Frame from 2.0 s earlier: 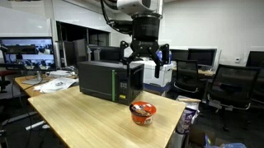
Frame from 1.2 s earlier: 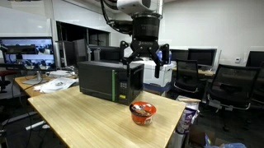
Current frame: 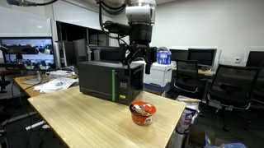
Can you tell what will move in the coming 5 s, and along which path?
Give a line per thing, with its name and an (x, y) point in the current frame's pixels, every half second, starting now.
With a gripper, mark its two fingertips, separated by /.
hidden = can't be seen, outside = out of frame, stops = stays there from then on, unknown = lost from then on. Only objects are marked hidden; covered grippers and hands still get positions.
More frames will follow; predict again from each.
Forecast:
gripper: (128, 76)/(147, 75) (123, 78)/(136, 75) (109, 77)/(117, 72) (100, 75)/(103, 70) (102, 74)/(102, 70) (106, 72)/(98, 69) (116, 73)/(102, 71) (118, 73)/(104, 71) (117, 74)/(105, 71) (115, 84)/(103, 81) (114, 87)/(102, 84)

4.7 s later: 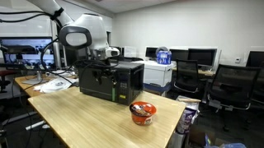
gripper: (114, 87)/(102, 84) (114, 87)/(102, 84) (118, 84)/(105, 82) (116, 82)/(102, 80) (113, 82)/(99, 80) (112, 80)/(98, 79) (112, 78)/(99, 77) (112, 80)/(99, 78) (112, 80)/(99, 77) (114, 79)/(102, 76) (116, 82)/(105, 79)

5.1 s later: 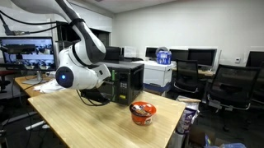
gripper: (116, 82)/(106, 80) (116, 82)/(113, 81) (116, 82)/(113, 82) (114, 83)/(112, 82) (109, 84)/(105, 83) (112, 79)/(101, 77) (110, 76)/(97, 73) (105, 76)/(94, 74) (105, 76)/(94, 74) (105, 76)/(94, 73) (109, 70)/(97, 68)

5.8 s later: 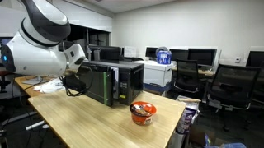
gripper: (110, 69)/(98, 67) (106, 75)/(94, 72) (101, 71)/(88, 70) (98, 72)/(83, 72) (98, 56)/(79, 56) (92, 54)/(72, 54) (89, 60)/(70, 60) (96, 60)/(83, 62) (103, 60)/(95, 67) (104, 59)/(96, 67) (98, 61)/(92, 68)

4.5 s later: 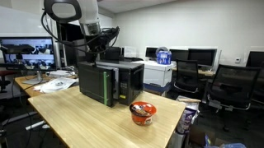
gripper: (104, 59)/(96, 67) (98, 60)/(92, 68) (93, 58)/(92, 63) (96, 63)/(100, 68) (94, 67)/(103, 70) (93, 67)/(103, 70) (90, 63)/(101, 66) (95, 62)/(105, 66) (98, 62)/(108, 66) (98, 64)/(108, 68) (97, 60)/(106, 64)

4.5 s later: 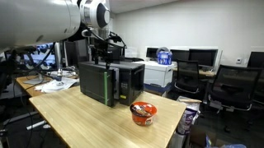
black microwave door with green handle: (97, 83) (97, 83) (96, 84) (93, 85) (88, 87) (80, 89) (76, 89) stops
gripper: (98, 64)/(108, 68) (97, 60)/(107, 64) (103, 64)/(112, 68) (100, 66)/(109, 71) (86, 62)/(95, 68) (55, 59)/(66, 66) (48, 49)/(58, 57) (70, 44)/(78, 51) (83, 51)/(91, 57) (82, 59)/(90, 64) (83, 65)/(88, 67)

